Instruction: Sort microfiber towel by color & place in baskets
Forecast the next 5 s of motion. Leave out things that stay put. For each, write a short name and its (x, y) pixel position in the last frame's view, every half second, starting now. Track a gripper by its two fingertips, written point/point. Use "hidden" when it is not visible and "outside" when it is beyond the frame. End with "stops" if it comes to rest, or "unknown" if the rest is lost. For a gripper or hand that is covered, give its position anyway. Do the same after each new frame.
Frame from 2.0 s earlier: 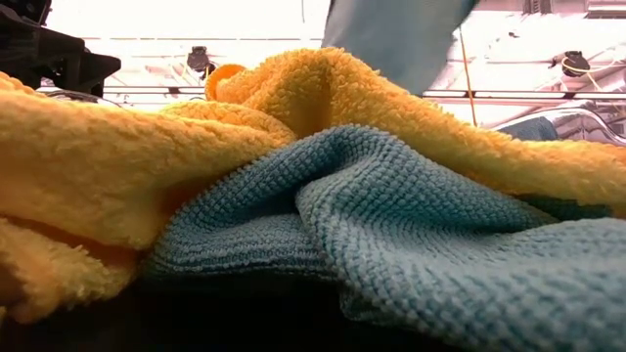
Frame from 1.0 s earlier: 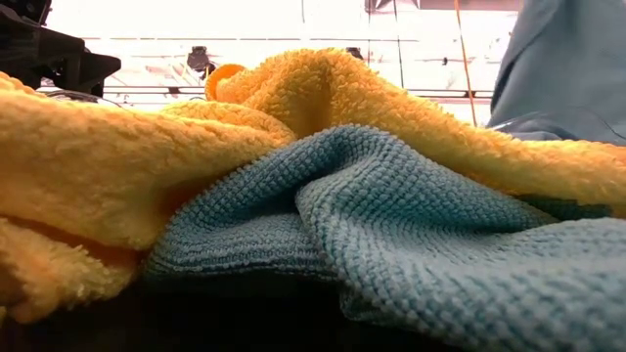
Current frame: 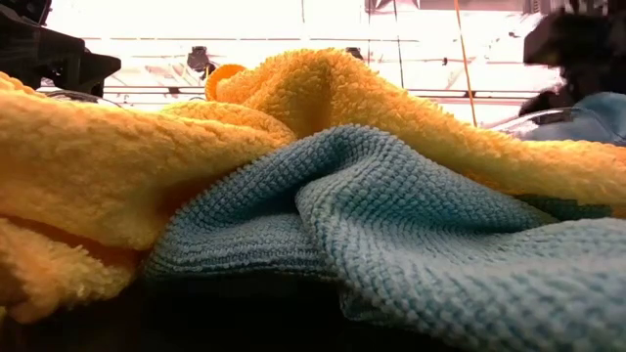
blue microfiber towel: (582, 139) (578, 153) (576, 153) (575, 147) (579, 136) (592, 140) (589, 148) (586, 156) (583, 162) stops
robot's left gripper: (116, 63)/(77, 45) (116, 63)/(77, 45) (116, 63)/(77, 45) (116, 63)/(77, 45) (116, 63)/(77, 45) (116, 63)/(77, 45) (116, 63)/(77, 45) (116, 63)/(77, 45) (118, 47)/(80, 25) (140, 33)/(122, 15) outside
robot's right gripper: (574, 157)/(574, 157) (589, 206)/(588, 206) (605, 220)/(593, 221) (580, 132)/(554, 144) (584, 74)/(558, 92) (562, 91)/(538, 107) (585, 178)/(559, 185) (582, 203)/(558, 206) (543, 95)/(520, 110) (510, 6)/(488, 30) (504, 6)/(483, 29)

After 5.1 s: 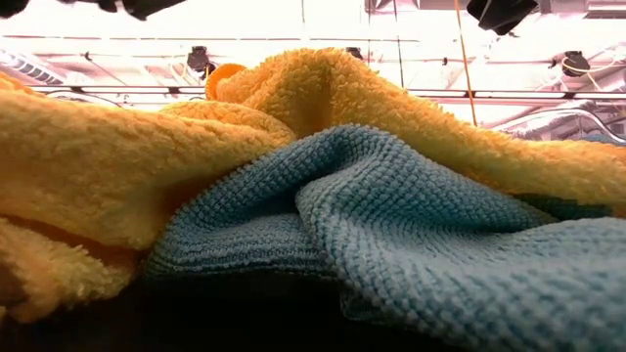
yellow microfiber towel: hidden hidden hidden hidden hidden hidden (285, 80) (224, 29) (95, 43) (24, 70) hidden
robot's left gripper: outside (304, 66)/(298, 60) (333, 105)/(326, 100) (364, 167)/(357, 166) (360, 227)/(352, 231) (360, 194)/(360, 194) (329, 54)/(328, 54) outside outside outside (34, 142)/(31, 141)
robot's right gripper: (504, 6)/(483, 29) (532, 25)/(509, 47) (538, 23)/(512, 44) (534, 20)/(509, 42) (528, 14)/(503, 37) (523, 17)/(499, 38) (522, 16)/(496, 36) (519, 18)/(493, 37) (516, 17)/(492, 36) (515, 15)/(491, 35) (512, 12)/(488, 31)

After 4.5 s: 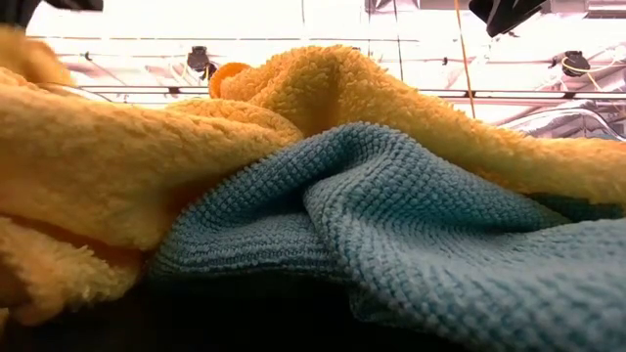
robot's left gripper: outside (34, 142)/(31, 141) (99, 197)/(96, 197) (135, 208)/(131, 209) (153, 160)/(120, 166) (118, 95)/(64, 77) outside outside outside outside outside
robot's right gripper: (515, 15)/(491, 35) (512, 12)/(488, 31) (512, 12)/(488, 31) (512, 12)/(488, 31) (512, 12)/(488, 31) (512, 12)/(488, 31) (508, 7)/(483, 27) (502, 7)/(479, 26) (502, 7)/(478, 26) (506, 39)/(482, 55) (509, 38)/(484, 53)

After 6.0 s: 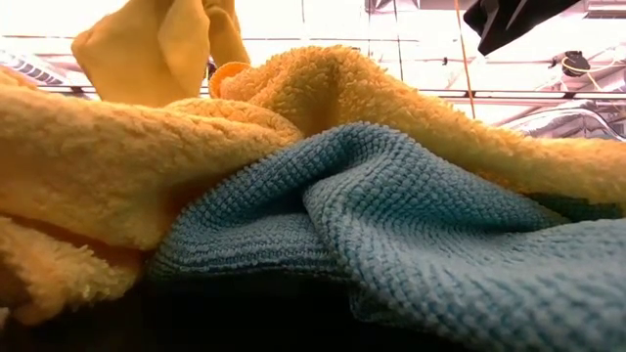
yellow microfiber towel: (161, 51) (127, 70) hidden hidden hidden hidden hidden hidden hidden hidden hidden
robot's left gripper: (198, 5)/(197, 6) (132, 84)/(129, 85) (77, 153)/(74, 153) (59, 186)/(45, 188) (77, 154)/(33, 157) (107, 83)/(62, 72) outside outside outside outside outside
robot's right gripper: (507, 36)/(482, 52) (503, 31)/(479, 47) (502, 28)/(477, 45) (500, 26)/(475, 42) (497, 22)/(472, 39) (496, 20)/(471, 38) (494, 18)/(469, 35) stops

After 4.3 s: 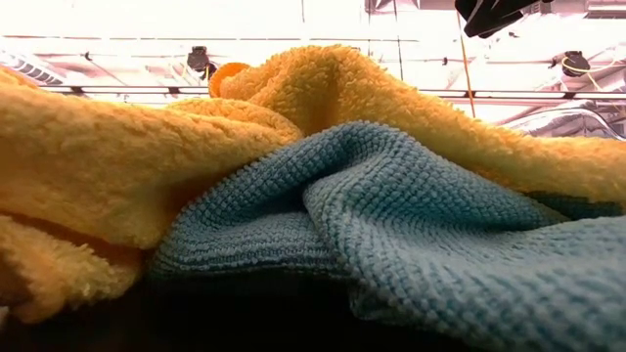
blue microfiber towel: hidden hidden (119, 57) (216, 52) (296, 41) (336, 33) (321, 33) (320, 34) (332, 30) (364, 24) (440, 41)
robot's left gripper: outside outside (148, 35)/(147, 35) (243, 24)/(243, 24) (330, 1)/(330, 2) outside outside outside outside outside (272, 46)/(263, 50)
robot's right gripper: (493, 16)/(468, 34) (493, 16)/(468, 33) (487, 7)/(462, 25) outside outside (366, 5)/(357, 20) outside outside outside outside (449, 16)/(448, 17)

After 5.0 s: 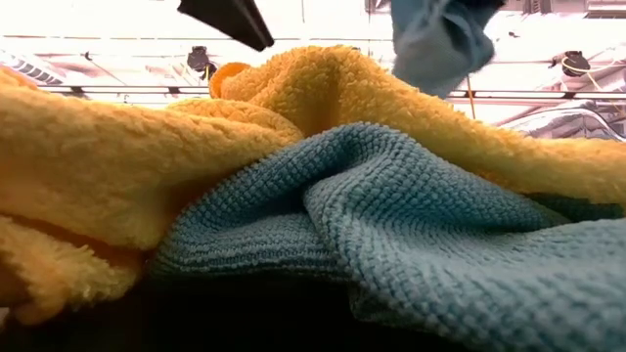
blue microfiber towel: (440, 41) (534, 64) (563, 92) (571, 137) (572, 146) (572, 145) (570, 132) (571, 130) (572, 135) (572, 141) (572, 147)
robot's left gripper: (272, 46)/(263, 50) (263, 88)/(252, 95) (260, 102)/(248, 110) (260, 101)/(247, 109) (262, 100)/(250, 107) (262, 100)/(249, 107) (261, 100)/(249, 108) (261, 101)/(248, 108) (261, 101)/(248, 108) (262, 99)/(250, 106) (264, 92)/(245, 91)
robot's right gripper: (449, 16)/(448, 17) (539, 61)/(537, 63) (584, 99)/(582, 100) outside outside outside outside/(603, 138) (598, 81)/(571, 97) (591, 123)/(575, 130) (593, 189)/(590, 189) (580, 127)/(560, 136)

